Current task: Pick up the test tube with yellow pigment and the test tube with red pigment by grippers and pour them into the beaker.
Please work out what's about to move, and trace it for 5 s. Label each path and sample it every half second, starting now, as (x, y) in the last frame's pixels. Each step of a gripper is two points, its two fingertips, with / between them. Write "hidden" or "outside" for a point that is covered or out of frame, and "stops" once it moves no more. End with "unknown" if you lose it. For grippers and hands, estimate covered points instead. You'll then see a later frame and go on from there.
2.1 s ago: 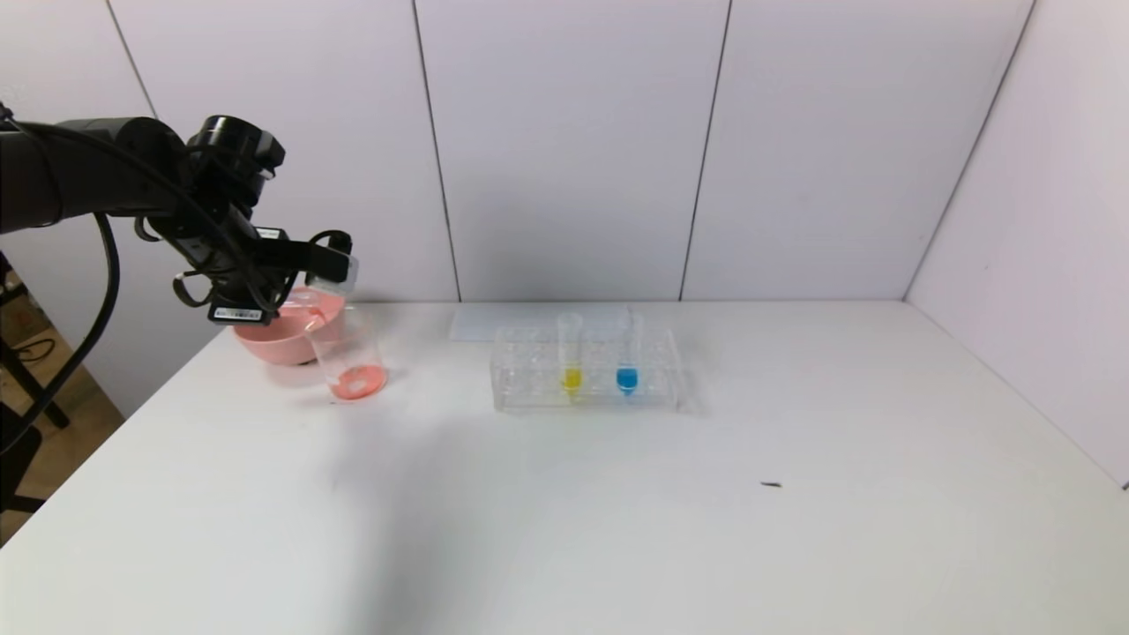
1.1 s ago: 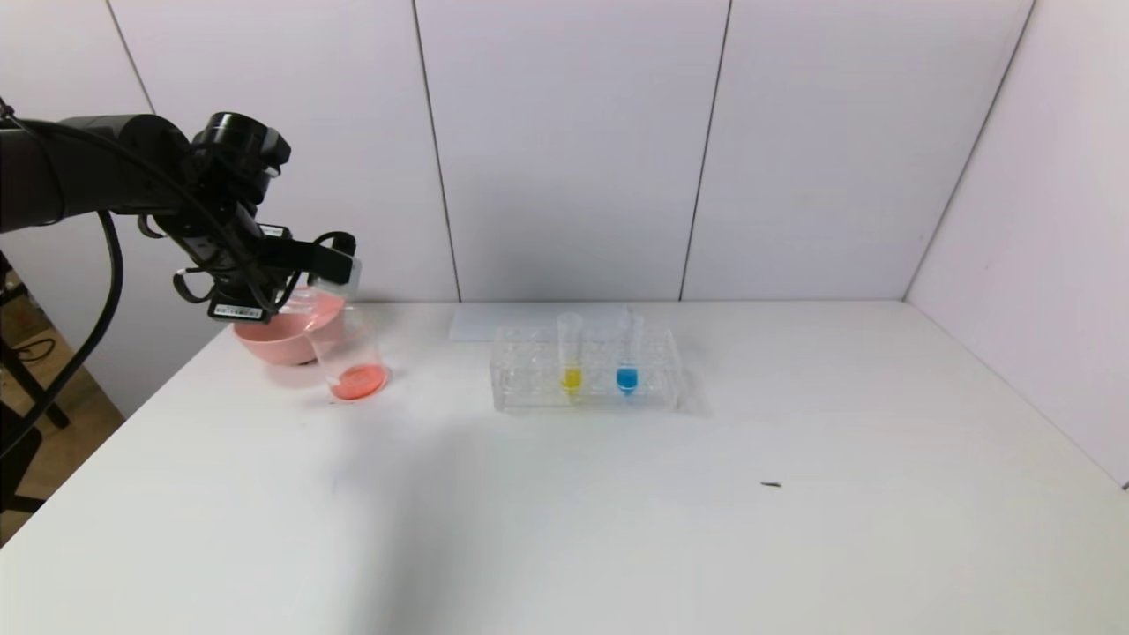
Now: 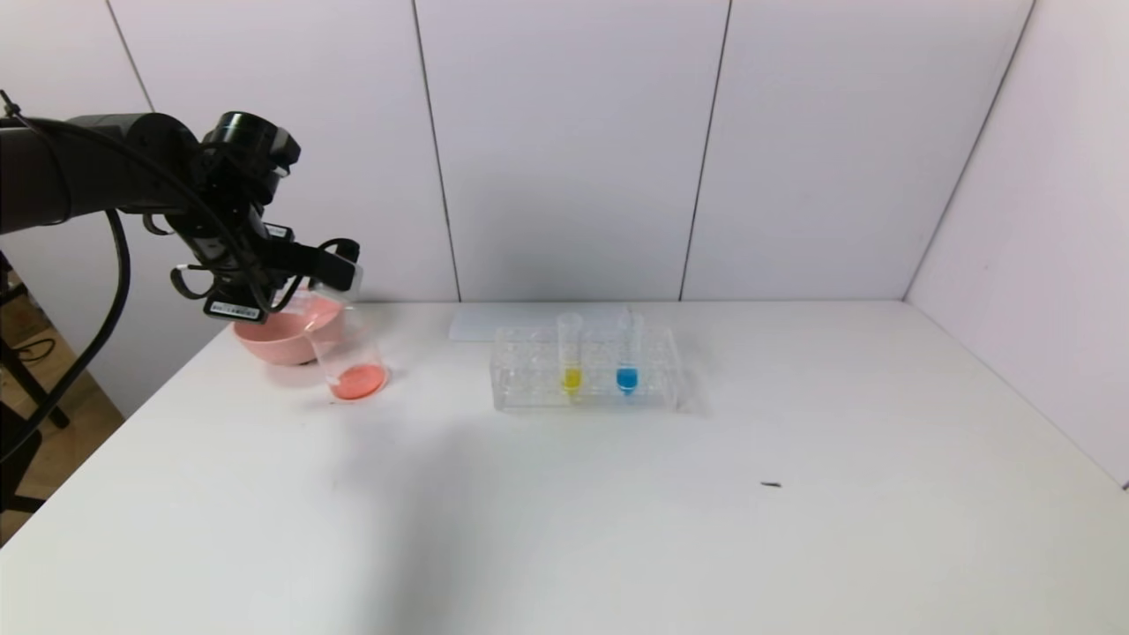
test tube with red pigment: (282, 298) (284, 297) (279, 298) (268, 302) (271, 303) (277, 305) (279, 300) (281, 281) (273, 259) (260, 253) (253, 252)
robot's left gripper: (273, 289)/(268, 305) (275, 289)/(270, 306) (281, 287)/(277, 303) (266, 291)/(264, 308) (272, 288)/(272, 304) (275, 286)/(280, 301) (279, 283)/(288, 293) (274, 268)/(287, 273) (264, 242)/(280, 244) (236, 238)/(254, 238) (214, 232)/(232, 231)

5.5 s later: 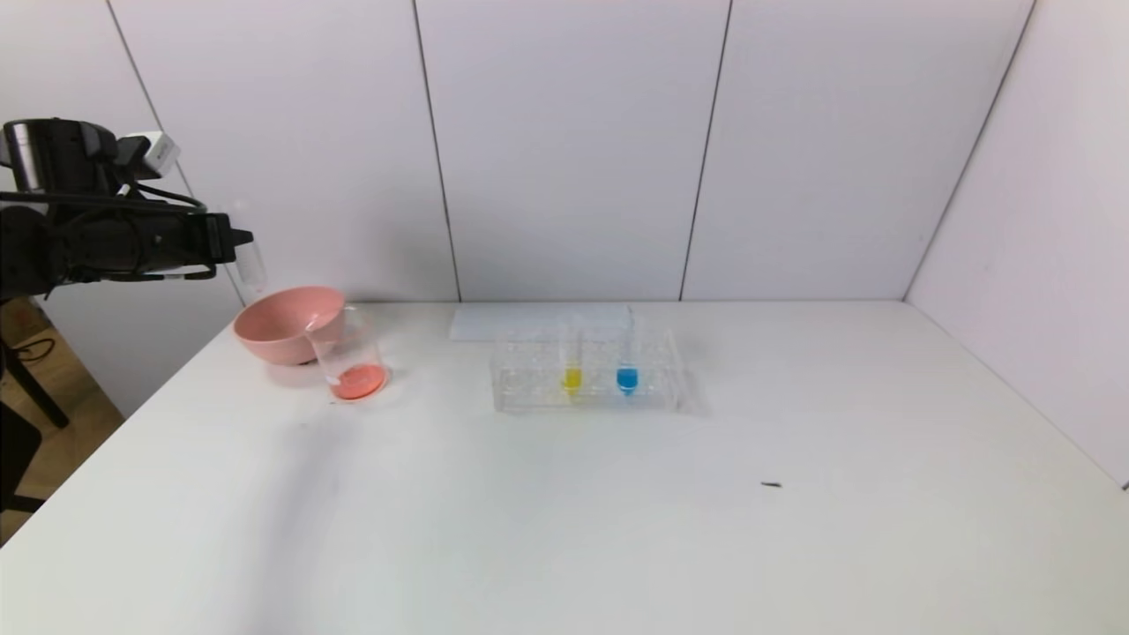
test tube with red pigment: (247, 250) (269, 269) (284, 291) (287, 299) (291, 307) (294, 317) stops
robot's left gripper: (226, 240)/(242, 238) (249, 255)/(264, 254) (266, 280)/(279, 279) (274, 287)/(288, 286) (279, 295)/(292, 294) (272, 297)/(300, 295) (255, 296)/(313, 291) (246, 282)/(305, 278) (230, 263)/(294, 260) (224, 246)/(293, 246) (217, 242)/(291, 249)

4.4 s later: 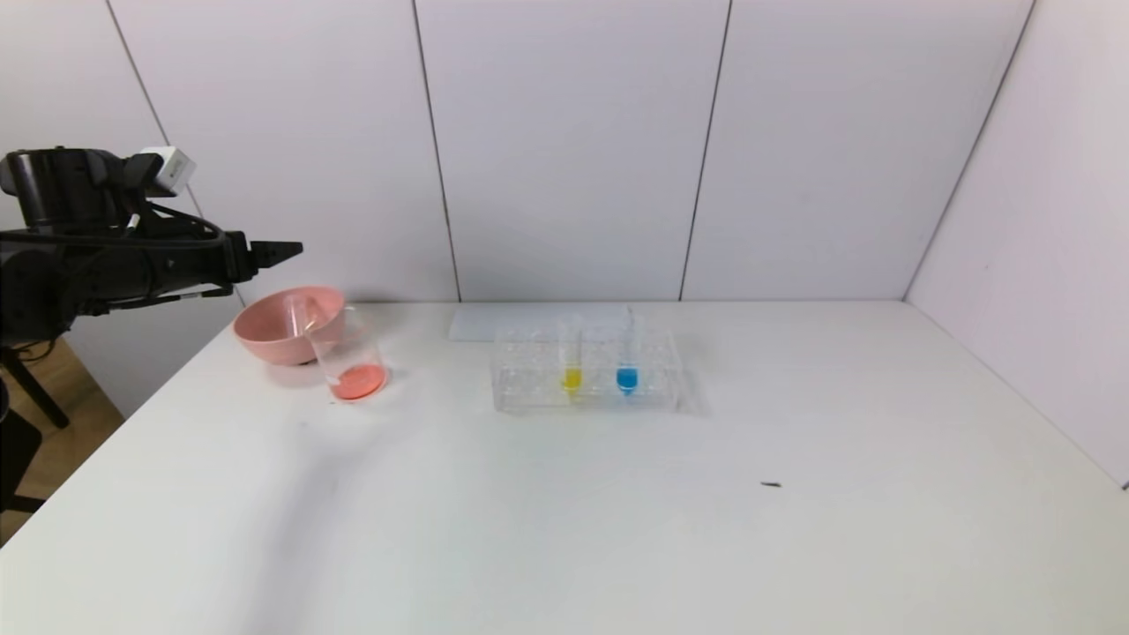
robot's left gripper: (226, 252)/(294, 250) (217, 242)/(290, 247) (215, 251)/(292, 264) (204, 265)/(287, 287) (202, 288)/(287, 320) (220, 311)/(300, 345) (199, 326)/(284, 353) (190, 338)/(278, 363) (220, 340)/(304, 371) (303, 336)/(378, 376) (378, 341)/(448, 377)

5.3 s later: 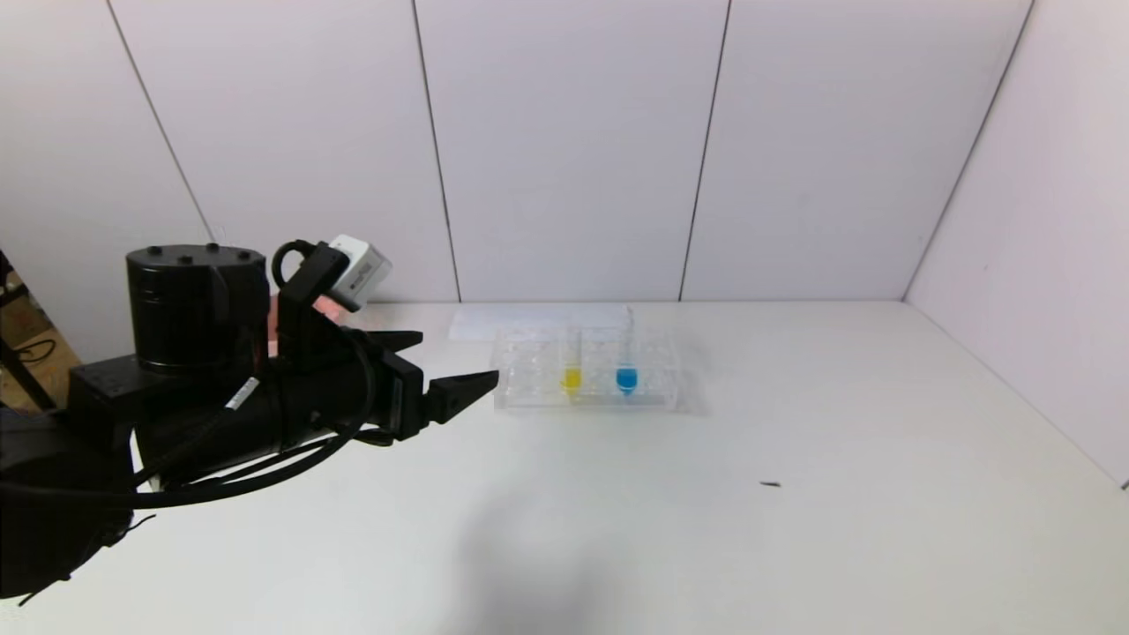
robot's left gripper: (412, 343)/(481, 377) (439, 323)/(508, 352) (466, 323)/(533, 348) (499, 322)/(563, 346) (519, 329)/(580, 349) (533, 333)/(596, 352) (534, 331)/(599, 348) (539, 332)/(605, 344) stops

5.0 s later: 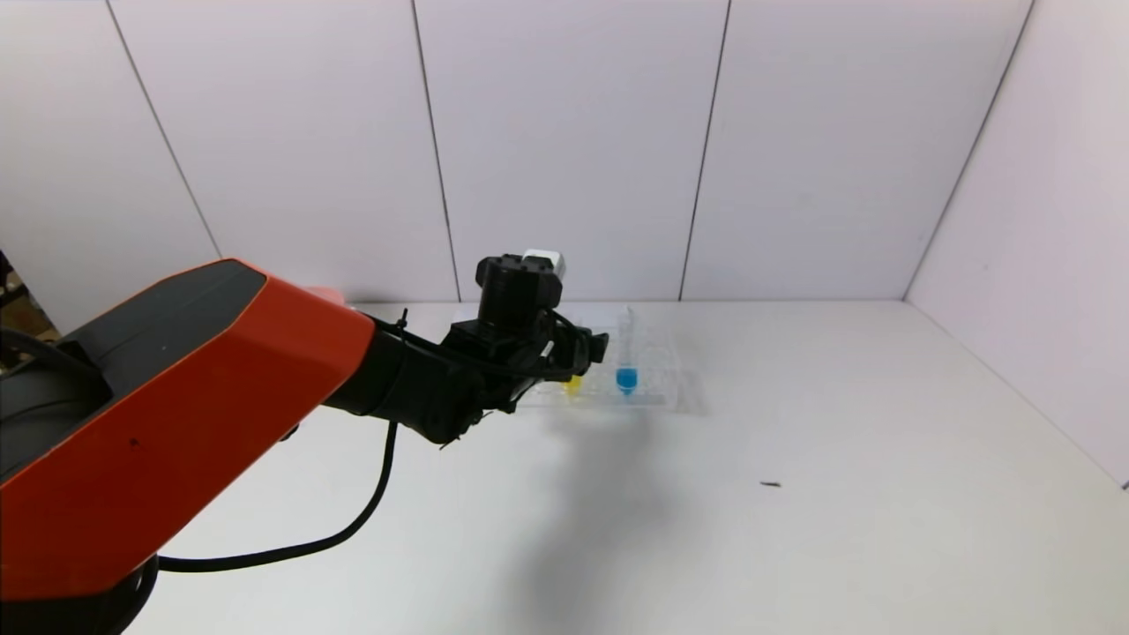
test tube with yellow pigment: (571, 356) (571, 356) (571, 354) (569, 344) (563, 329) (539, 313) (515, 296) (482, 279) (410, 261) (339, 243) (296, 233)
robot's left gripper: (535, 326)/(603, 337) (551, 331)/(587, 338) (564, 334)/(580, 337) (563, 328)/(579, 332) (563, 313)/(580, 316) (562, 289)/(580, 292) (550, 269)/(569, 273) (488, 255)/(508, 259) (412, 221)/(433, 225) (334, 203)/(356, 206) (262, 208)/(284, 210)

